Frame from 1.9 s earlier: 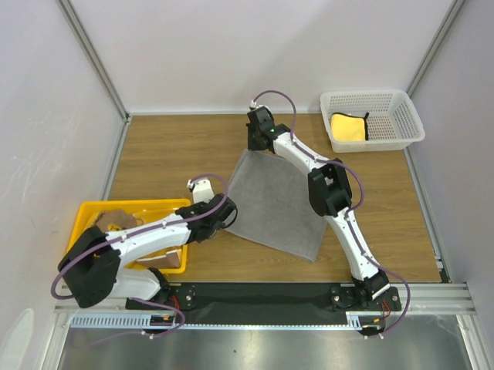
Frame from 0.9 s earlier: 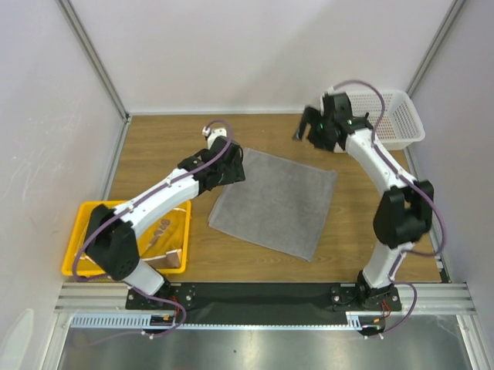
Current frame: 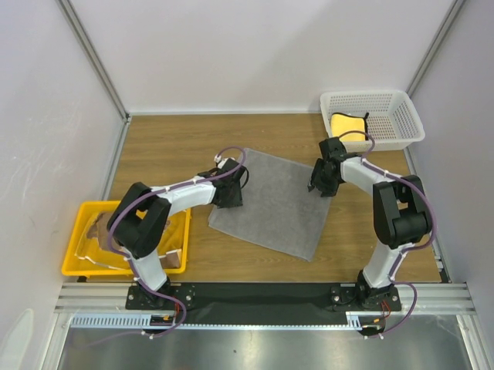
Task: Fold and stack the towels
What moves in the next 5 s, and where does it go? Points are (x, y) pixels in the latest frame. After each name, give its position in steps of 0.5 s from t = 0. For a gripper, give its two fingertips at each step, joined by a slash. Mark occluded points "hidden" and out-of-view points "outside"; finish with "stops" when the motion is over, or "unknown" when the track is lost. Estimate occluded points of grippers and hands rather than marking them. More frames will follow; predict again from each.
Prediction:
grey towel: (274, 203) (275, 203) (267, 213) (257, 226) (256, 226) (257, 220) (261, 209) (263, 206) stops
robot's left gripper: (230, 206)/(238, 204) (237, 219)/(245, 219) (258, 249)/(264, 253) (248, 234)/(266, 243) (225, 213)/(243, 214) (222, 227)/(237, 227) (231, 225)/(245, 226) (228, 206)/(246, 208) (205, 216)/(223, 214) (204, 242)/(221, 234) (201, 260)/(218, 250)
robot's right gripper: (311, 190)/(322, 194) (304, 178)/(315, 181) (259, 170)/(269, 171) (255, 161)/(267, 162) (290, 197)/(301, 200) (296, 199)/(305, 201) (292, 170)/(300, 172) (288, 152)/(302, 155) (301, 195)/(316, 202) (311, 218)/(327, 230) (310, 238)/(325, 252)

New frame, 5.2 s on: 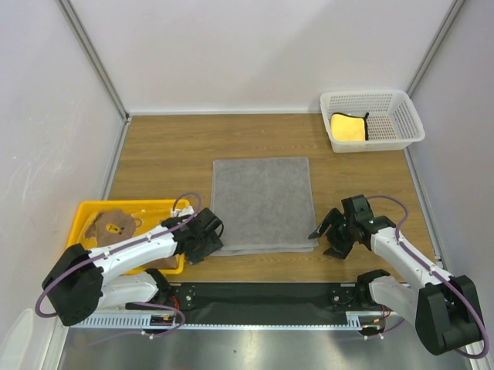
grey towel: (263, 206) (263, 206) (265, 205) (265, 205) (266, 202) (264, 189) (262, 180) (263, 176) (264, 174) (265, 171) (265, 170)
robot's left gripper: (203, 258)/(219, 248) (212, 251)/(218, 245) (221, 245)/(221, 245) (221, 245)/(221, 244) (218, 245)/(219, 244) (214, 212)/(214, 211) (213, 177)/(214, 177) (218, 167)/(218, 167) (217, 164)/(220, 162) (202, 144)/(220, 133) (212, 164)/(233, 158)
robot's right gripper: (310, 237)/(324, 252) (311, 241)/(322, 256) (310, 244)/(317, 255) (312, 241)/(316, 248) (318, 239)/(318, 239) (315, 195)/(315, 195) (308, 162)/(308, 162) (307, 153)/(307, 153) (306, 155)/(306, 156) (299, 126)/(310, 135) (294, 152)/(315, 157)

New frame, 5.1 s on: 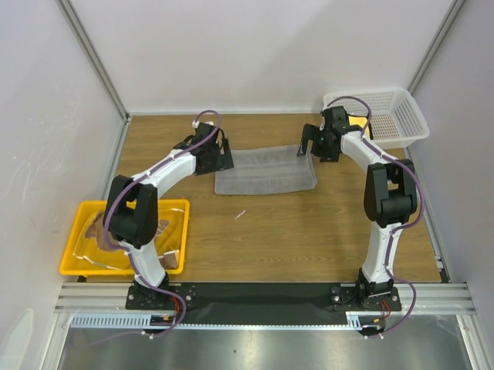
grey towel: (265, 170) (265, 170) (265, 170) (265, 170) (265, 170) (265, 170) (263, 170) (268, 149) (295, 117) (331, 117) (319, 127)
white plastic basket: (376, 119) (376, 119) (376, 119) (376, 119) (376, 119) (376, 119) (376, 119) (376, 119) (376, 119) (373, 121) (366, 124)
robot's left gripper: (208, 171)/(230, 166) (197, 168)/(219, 164) (203, 166)/(225, 161) (205, 172)/(225, 166) (207, 175)/(227, 169) (210, 173)/(228, 168) (220, 171)/(221, 171) (223, 164)/(223, 164) (248, 127)/(248, 127) (298, 120)/(298, 120) (285, 122)/(285, 122)
robot's right gripper: (298, 155)/(320, 160) (299, 156)/(321, 160) (299, 158)/(321, 162) (295, 163)/(316, 166) (297, 163)/(319, 166) (297, 166)/(314, 169) (299, 167)/(300, 167) (300, 139)/(300, 139) (333, 97)/(333, 97) (383, 99)/(383, 99) (346, 133)/(346, 133)

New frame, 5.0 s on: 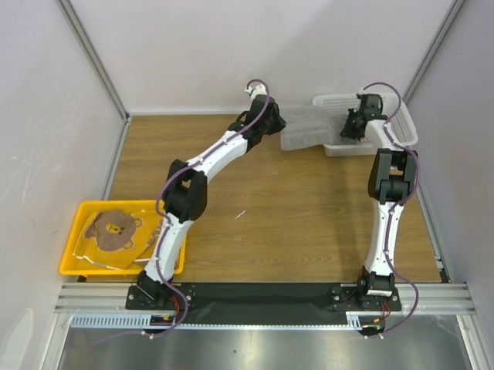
grey towel: (318, 127) (265, 149) (250, 146) (283, 137) (291, 153) (291, 161) (290, 162) (289, 162) (306, 152) (329, 140) (340, 138)
white plastic basket: (365, 124) (314, 146) (291, 156) (290, 156) (290, 156) (290, 156) (290, 156) (289, 156) (307, 147) (330, 135) (341, 134)
robot's left gripper: (283, 123)/(283, 123) (223, 145)/(223, 145) (208, 130)/(208, 130) (246, 123)/(246, 123) (248, 141)/(248, 141) (244, 150)/(250, 149) (232, 135)/(255, 132) (230, 158)/(240, 157) (243, 159)/(247, 157) (282, 135)/(285, 134) (297, 141)/(316, 135)
robot's right gripper: (343, 135)/(343, 135) (297, 157)/(297, 157) (290, 147)/(290, 147) (327, 139)/(327, 139) (332, 150)/(332, 150) (327, 158)/(330, 158) (325, 133)/(343, 137) (332, 150)/(347, 156) (336, 141)/(352, 149) (356, 132)/(371, 143) (333, 117)/(349, 126)

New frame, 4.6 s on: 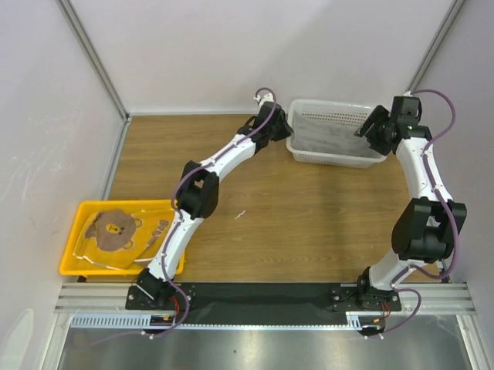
grey towel: (335, 138) (341, 138) (348, 138) (356, 137) (369, 131) (375, 128) stops
white plastic basket: (337, 133) (342, 134) (348, 135) (356, 133) (369, 128) (375, 125) stops
yellow bear-print towel: (128, 240) (128, 240) (128, 240) (128, 240) (128, 240) (128, 240) (128, 240) (128, 240) (128, 239) (134, 227) (142, 213)
robot's left gripper: (290, 133)/(293, 132) (283, 137)/(302, 130) (192, 138)/(212, 127) (183, 156)/(204, 146) (182, 155)/(203, 146) (174, 140)/(198, 131) (138, 191)/(160, 171) (152, 248)/(165, 224) (157, 247)/(167, 224) (158, 230)/(162, 221) (145, 183)/(145, 183)
robot's right gripper: (356, 134)/(370, 145) (314, 112)/(330, 118) (293, 129)/(308, 132) (303, 138)/(308, 138) (323, 128)/(329, 128) (320, 117)/(344, 117) (330, 88)/(357, 91) (309, 144)/(332, 150) (310, 143)/(334, 149) (317, 141)/(342, 148) (323, 141)/(348, 151)

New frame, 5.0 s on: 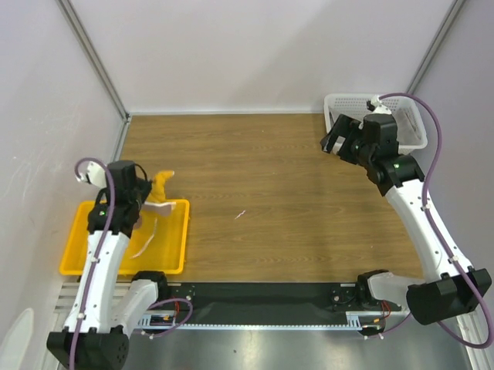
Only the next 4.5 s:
yellow bear-print towel: (143, 212) (186, 164) (230, 168) (246, 190) (246, 190) (246, 190) (247, 189) (252, 182) stops
robot's left gripper: (145, 182)/(145, 182) (187, 127)/(187, 127) (236, 164)/(253, 157) (209, 147)/(232, 136) (199, 172)/(221, 166) (199, 182)/(217, 178) (202, 187)/(210, 185) stops
robot's right gripper: (323, 141)/(348, 151) (338, 143)/(360, 158) (342, 159)/(363, 175) (307, 169)/(330, 179) (282, 189)/(301, 195) (285, 183)/(301, 188) (292, 181)/(292, 181) (316, 166)/(319, 167) (290, 188)/(306, 191) (281, 205)/(297, 206)

